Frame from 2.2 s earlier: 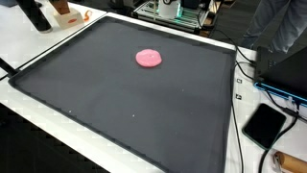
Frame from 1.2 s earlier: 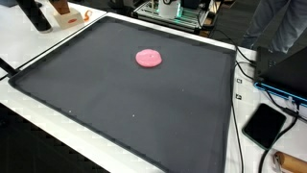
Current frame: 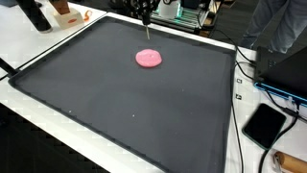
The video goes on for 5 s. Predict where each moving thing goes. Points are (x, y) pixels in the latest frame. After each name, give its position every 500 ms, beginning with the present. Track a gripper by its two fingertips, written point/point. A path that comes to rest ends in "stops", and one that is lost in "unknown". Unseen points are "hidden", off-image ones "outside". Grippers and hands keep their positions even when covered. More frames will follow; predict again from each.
thin wooden stick: (147, 32) (144, 38) (143, 44) (143, 47) (143, 49) (143, 50) (143, 51) (143, 51) (140, 46) (138, 31) (136, 15)
gripper: (144, 24)/(147, 23) (141, 32)/(144, 31) (140, 38)/(142, 37) (139, 42)/(142, 41) (141, 45)/(143, 44) (141, 47)/(143, 46) (141, 47)/(143, 46) (140, 47)/(142, 46) (138, 42)/(140, 41) (130, 25)/(133, 24) (133, 3)/(136, 2)

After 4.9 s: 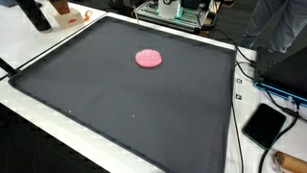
thin wooden stick: (136, 15) hidden hidden hidden hidden hidden (133, 23) (132, 29) (131, 34) (129, 39) (127, 46)
gripper: (131, 5)/(135, 5) outside outside outside outside (127, 6)/(130, 4) (126, 17)/(128, 15) (125, 25)/(126, 23) (124, 30)/(125, 28) (123, 35)/(124, 33) (120, 41)/(121, 40)

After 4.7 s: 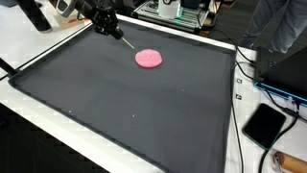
thin wooden stick: (128, 43) (126, 48) (127, 51) (134, 51) (142, 49) (148, 48) (148, 48) (148, 47) (155, 51) (159, 51) (163, 51)
gripper: (121, 38)/(123, 37) (119, 43)/(120, 41) (120, 46)/(122, 45) (127, 46)/(130, 45) (135, 42)/(138, 41) (142, 39)/(146, 39) (142, 39)/(145, 38) (144, 38)/(147, 38) (156, 42)/(159, 43) (162, 45)/(165, 46) (167, 44)/(170, 45)

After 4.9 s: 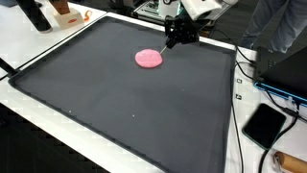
thin wooden stick: (163, 50) (167, 51) (169, 51) (167, 51) (163, 52) (158, 53) (155, 53) (153, 47) (153, 30) (155, 13) hidden
gripper: (166, 44)/(169, 45) (171, 46)/(173, 47) (173, 47)/(175, 48) (172, 47)/(174, 49) (167, 47)/(169, 49) (161, 47)/(164, 49) (156, 47)/(159, 49) (152, 42)/(155, 44) (150, 22)/(153, 24) (154, 1)/(158, 1) outside

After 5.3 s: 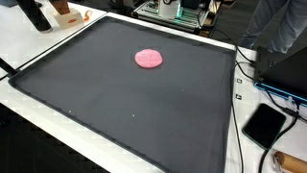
thin wooden stick: hidden (168, 18) (166, 25) (163, 36) (158, 43) (156, 47) (155, 50) (155, 51) (155, 51) (156, 50) (156, 45)
gripper: outside (162, 2)/(166, 2) (165, 18)/(168, 18) (163, 30)/(165, 30) (156, 36)/(159, 36) (154, 40)/(156, 40) (153, 44)/(156, 44) (153, 45)/(156, 45) (153, 45)/(156, 45) (154, 45)/(157, 44) (154, 38)/(157, 38)

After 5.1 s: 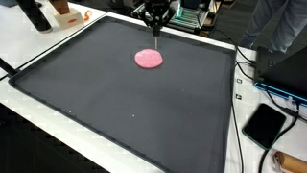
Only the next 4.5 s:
thin wooden stick: (156, 43) (159, 28) (164, 17) (167, 8) (157, 9) (142, 14) (132, 25) (131, 32) (132, 37) (132, 42)
gripper: (154, 35)/(157, 35) (157, 20)/(160, 20) (162, 2)/(165, 2) outside outside (136, 3)/(139, 2) (125, 17)/(128, 16) (125, 26)/(127, 25) (126, 31)/(128, 30) (125, 36)/(127, 35)

